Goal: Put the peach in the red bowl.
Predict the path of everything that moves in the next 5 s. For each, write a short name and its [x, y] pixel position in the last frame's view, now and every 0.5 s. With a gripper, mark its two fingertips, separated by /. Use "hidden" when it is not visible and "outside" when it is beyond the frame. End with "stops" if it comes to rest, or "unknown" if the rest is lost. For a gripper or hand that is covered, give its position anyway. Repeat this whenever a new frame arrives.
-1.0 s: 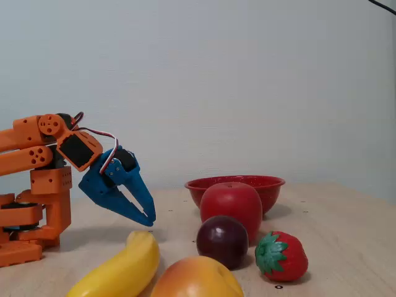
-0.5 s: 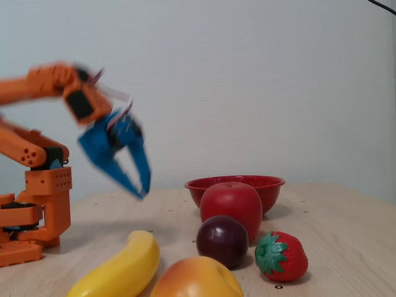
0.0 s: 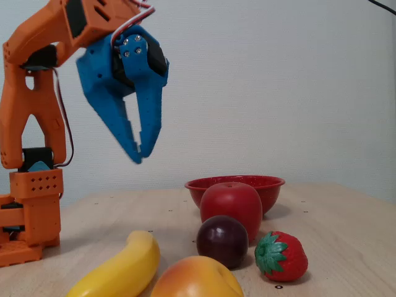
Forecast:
yellow-red peach: [197, 287] [197, 287] [197, 287] [197, 287] [197, 287] [197, 287] [197, 288] [199, 280] [222, 167] [239, 54] [219, 62]
blue gripper: [139, 163]/[145, 156] [112, 212]/[173, 188] [86, 261]/[201, 220] [97, 280]/[227, 250] [118, 292]/[252, 280] [133, 296]/[271, 296] [137, 296]/[268, 296] [141, 291]/[265, 289] [182, 201]/[279, 173] [223, 92]/[280, 47] [213, 89]/[242, 51]

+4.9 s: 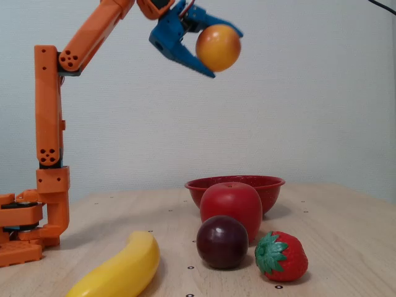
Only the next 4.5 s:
yellow-red peach: [218, 48] [221, 118] [228, 138] [231, 158] [223, 177] [224, 190] [234, 193] stops
blue gripper: [214, 77]/[242, 35] [209, 139]/[244, 116] [214, 158]/[251, 137] [220, 174]/[257, 154] [226, 175]/[265, 151] [229, 156]/[259, 136] [205, 122]/[215, 114] [151, 155]/[155, 149] [140, 210]/[143, 205] [151, 223]/[153, 218]

